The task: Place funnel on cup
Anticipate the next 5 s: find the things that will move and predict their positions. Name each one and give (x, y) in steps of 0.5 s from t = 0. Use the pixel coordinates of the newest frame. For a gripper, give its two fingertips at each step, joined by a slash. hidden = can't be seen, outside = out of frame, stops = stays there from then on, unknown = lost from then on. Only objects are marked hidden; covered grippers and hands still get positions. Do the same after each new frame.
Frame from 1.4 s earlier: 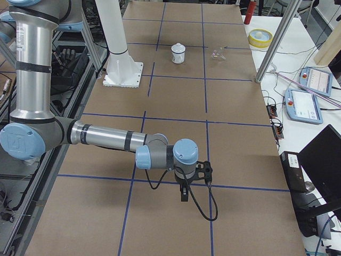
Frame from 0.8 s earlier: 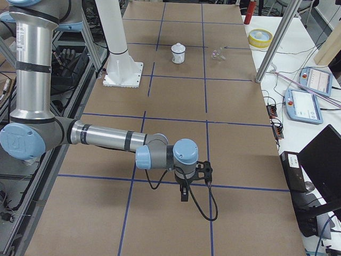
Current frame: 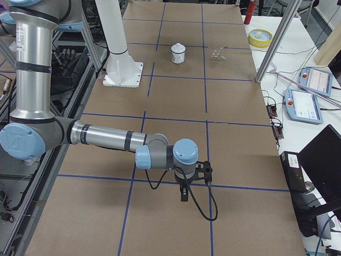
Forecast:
white lid with knob: (178, 47) (178, 47) (178, 47) (178, 47) (178, 47) (178, 47) (178, 47) (180, 44) (182, 40) (178, 42) (174, 45)
robot's left gripper: outside (202, 12)/(201, 16) (189, 29)/(190, 33) (181, 39)/(182, 45) (179, 43)/(179, 48) (178, 44)/(178, 49) (178, 45)/(178, 49) (178, 46)/(178, 48) (183, 33)/(183, 35) (177, 25)/(176, 27) (173, 41)/(173, 42)

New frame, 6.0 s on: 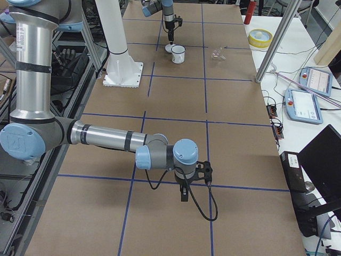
clear funnel: (217, 54) (217, 54) (217, 54) (217, 54) (217, 54) (217, 50) (213, 42) (200, 38) (187, 33) (183, 34) (181, 38)
robot's left gripper: (172, 44)/(172, 47) (186, 32)/(186, 35) (203, 40)/(209, 39) (214, 50)/(221, 48) (218, 53)/(223, 52) (222, 51)/(222, 51) (220, 37)/(220, 37) (199, 27)/(199, 27) (184, 33)/(184, 33) (187, 41)/(187, 41) (181, 44)/(181, 44)

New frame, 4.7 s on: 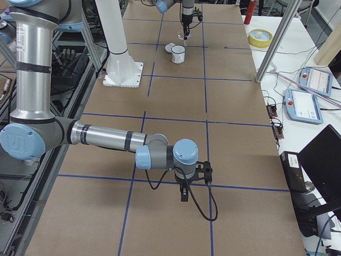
clear funnel: (183, 36) (179, 40) (177, 44) (178, 46) stops
robot's left gripper: (185, 42)/(185, 42) (177, 47)/(178, 47) (177, 50)/(177, 50) (178, 52)/(178, 52) (178, 53)/(178, 53) (178, 53)/(178, 54) (179, 46)/(180, 51) (191, 22)/(190, 27) outside/(193, 4) outside/(187, 2) outside/(183, 0)

